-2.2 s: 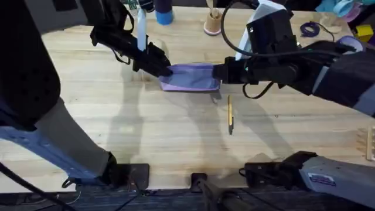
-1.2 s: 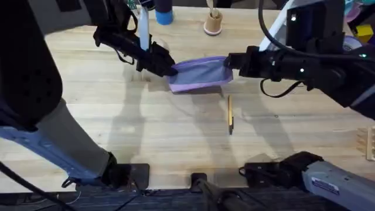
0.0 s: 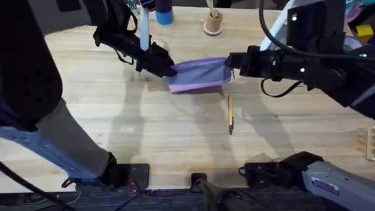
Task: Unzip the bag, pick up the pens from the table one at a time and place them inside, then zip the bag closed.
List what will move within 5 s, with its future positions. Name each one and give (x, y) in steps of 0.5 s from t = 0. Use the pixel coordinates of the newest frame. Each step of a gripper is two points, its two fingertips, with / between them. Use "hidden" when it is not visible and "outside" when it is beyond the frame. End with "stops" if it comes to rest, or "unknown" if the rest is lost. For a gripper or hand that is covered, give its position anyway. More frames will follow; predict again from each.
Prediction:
purple mesh zipper bag: (199, 74) (201, 69) (202, 66) (196, 68) (187, 68) (184, 66) (186, 67) (192, 71) (192, 75) stops
robot's left gripper: (176, 70)/(176, 70) (177, 70)/(177, 70) (177, 70)/(177, 70) (171, 71)/(171, 71) (169, 72)/(169, 72) (167, 72)/(167, 72) (167, 73)/(167, 73) (171, 71)/(171, 71) stops
robot's right gripper: (230, 63)/(230, 63) (230, 51)/(230, 51) (230, 46)/(230, 46) (217, 51)/(217, 51) (196, 53)/(196, 53) (187, 51)/(187, 51) (184, 50)/(186, 50) (195, 41)/(219, 49) (244, 16)/(264, 33) (223, 61)/(246, 70) (211, 71)/(236, 73)

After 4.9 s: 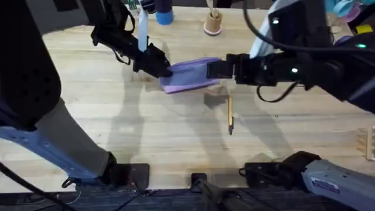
robot's right gripper: (212, 74)/(237, 76) (208, 67)/(232, 69) (206, 67)/(229, 69) (208, 64)/(223, 65) (215, 64)/(220, 64) (218, 64)/(218, 64) (226, 54)/(227, 54) (222, 56)/(222, 56) (195, 60)/(195, 60) (170, 69)/(170, 69) (168, 72)/(175, 71)

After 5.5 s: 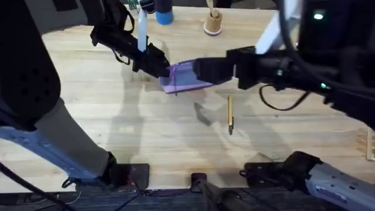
robot's left gripper: (173, 71)/(173, 71) (172, 71)/(173, 74) (170, 67)/(172, 77) (157, 51)/(160, 65) (124, 12)/(132, 42) stops
robot's right gripper: (196, 65)/(223, 59) (202, 67)/(230, 57) (197, 62)/(222, 41) (198, 63)/(215, 34) (204, 63)/(206, 25) (199, 43)/(199, 38) (197, 61)/(197, 61) (194, 67)/(194, 67) (194, 69)/(194, 69) (195, 82)/(193, 58) (201, 82)/(199, 55)

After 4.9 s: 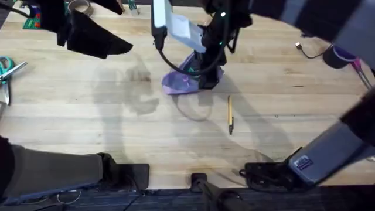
robot's right gripper: (199, 84)/(196, 59) (213, 86)/(220, 56) (220, 84)/(252, 78) (222, 77)/(258, 78) (227, 90)/(260, 92) (219, 98)/(247, 101) (216, 102)/(242, 106) (212, 102)/(237, 107) (214, 100)/(239, 108) (217, 112)/(243, 119) (220, 113)/(241, 119)

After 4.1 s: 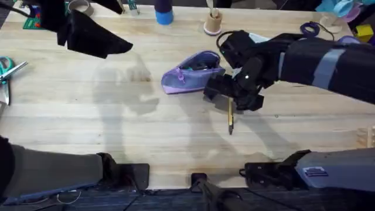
yellow pen with black tip: (230, 114) (230, 114) (230, 114) (233, 107) (240, 87) (231, 54) (225, 54) hidden hidden hidden hidden
robot's right gripper: (215, 99)/(239, 108) (218, 113)/(244, 120) (224, 114)/(238, 119) (232, 117)/(232, 117) (240, 93)/(240, 93) (231, 47)/(231, 47) (223, 46)/(223, 46) (215, 60)/(215, 60) (214, 62)/(214, 62) (206, 69)/(206, 68) (202, 83)/(191, 63)

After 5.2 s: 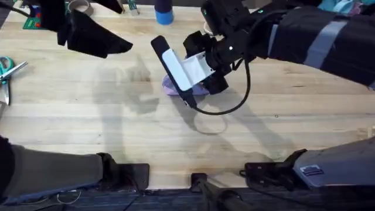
robot's left gripper: (122, 9)/(131, 40) (121, 8)/(129, 42) (125, 19)/(129, 52) (145, 53)/(147, 80) (150, 67)/(153, 93) stops
robot's right gripper: (204, 84)/(190, 60) (202, 77)/(200, 46) (201, 59)/(217, 25) (198, 52)/(223, 27) (194, 37)/(226, 35) (188, 36)/(218, 48) (181, 66)/(213, 74) (182, 66)/(213, 73) (178, 75)/(208, 80) (172, 75)/(201, 80) (165, 79)/(193, 83)

